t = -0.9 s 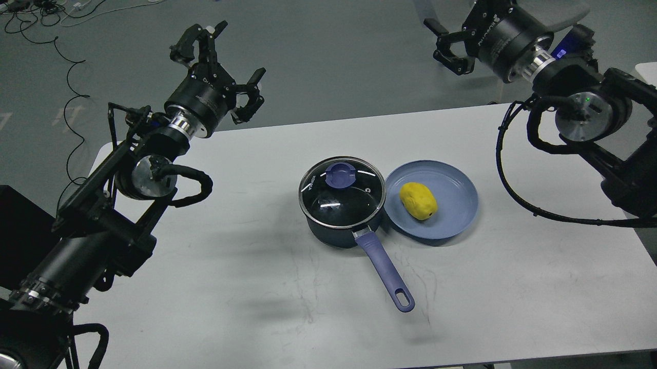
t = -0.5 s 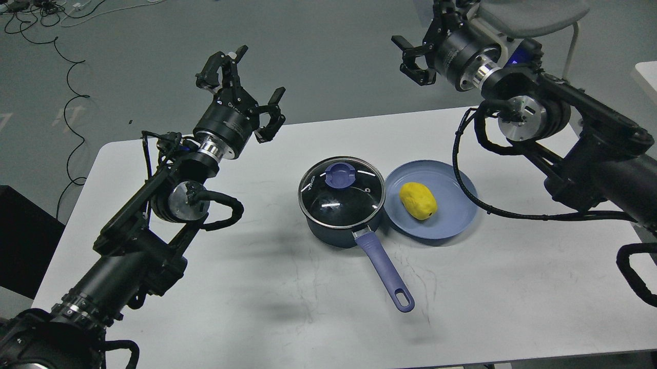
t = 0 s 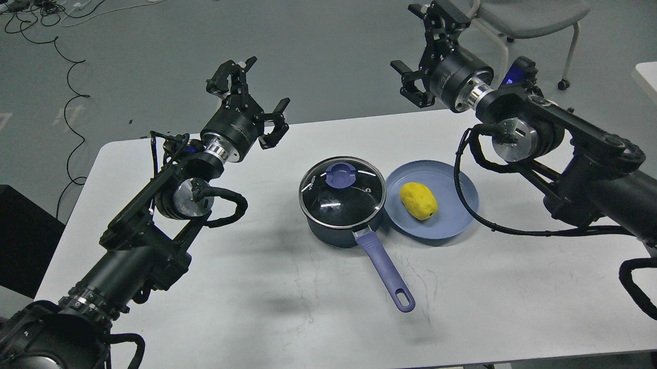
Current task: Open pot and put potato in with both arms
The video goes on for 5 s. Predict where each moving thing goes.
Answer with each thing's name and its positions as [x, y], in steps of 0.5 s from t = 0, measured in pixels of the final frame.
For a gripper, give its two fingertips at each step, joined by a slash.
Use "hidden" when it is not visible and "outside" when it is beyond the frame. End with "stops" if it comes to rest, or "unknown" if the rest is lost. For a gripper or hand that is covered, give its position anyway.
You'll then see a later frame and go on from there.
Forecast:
glass lid with blue knob: [342, 192] [342, 192] [342, 192] [342, 192] [342, 192] [342, 192] [342, 192] [342, 192] [342, 192] [343, 192] [344, 171]
robot's left gripper: [249, 56]/[282, 93] [236, 54]/[268, 91] [234, 56]/[266, 93] [227, 51]/[255, 90] [320, 86]/[292, 96] [365, 162]/[332, 132] [360, 187]/[331, 156] [362, 186]/[335, 157] [364, 188]/[340, 162] [362, 184]/[344, 166] [365, 169]/[346, 150]
robot's right gripper: [413, 7]/[395, 58] [426, 29]/[408, 79] [431, 49]/[413, 97] [445, 47]/[428, 96] [486, 37]/[467, 86] [515, 49]/[494, 96] [518, 60]/[498, 106] [517, 64]/[498, 110] [519, 69]/[499, 114] [521, 73]/[502, 118] [522, 76]/[503, 121]

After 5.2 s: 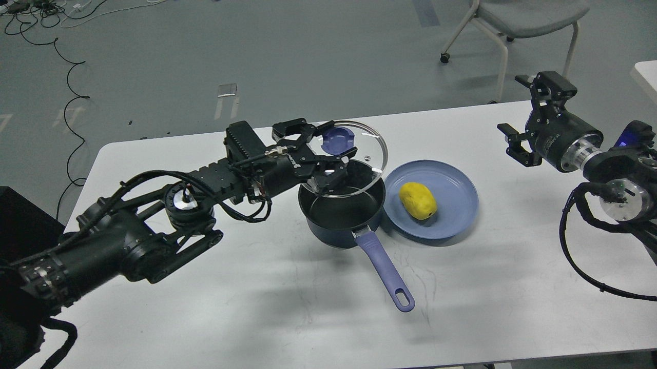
glass lid with blue knob: [344, 159] [241, 161] [220, 214] [217, 230] [218, 237] stops
robot's left gripper: [358, 149]/[340, 129] [242, 159]/[224, 142] [231, 204]/[213, 191] [226, 217]/[204, 203] [230, 227]/[203, 212] [234, 222]/[202, 207] [183, 68]/[163, 85] [163, 17]/[178, 60] [158, 34]/[172, 75] [160, 45]/[173, 85] [159, 53]/[171, 92]
robot's right gripper: [521, 77]/[502, 121] [524, 81]/[506, 125] [520, 88]/[504, 131] [520, 88]/[504, 132] [520, 88]/[504, 132] [521, 83]/[504, 127] [467, 96]/[475, 132] [422, 160]/[451, 170] [404, 188]/[428, 190] [413, 195]/[433, 193] [412, 195]/[425, 193]

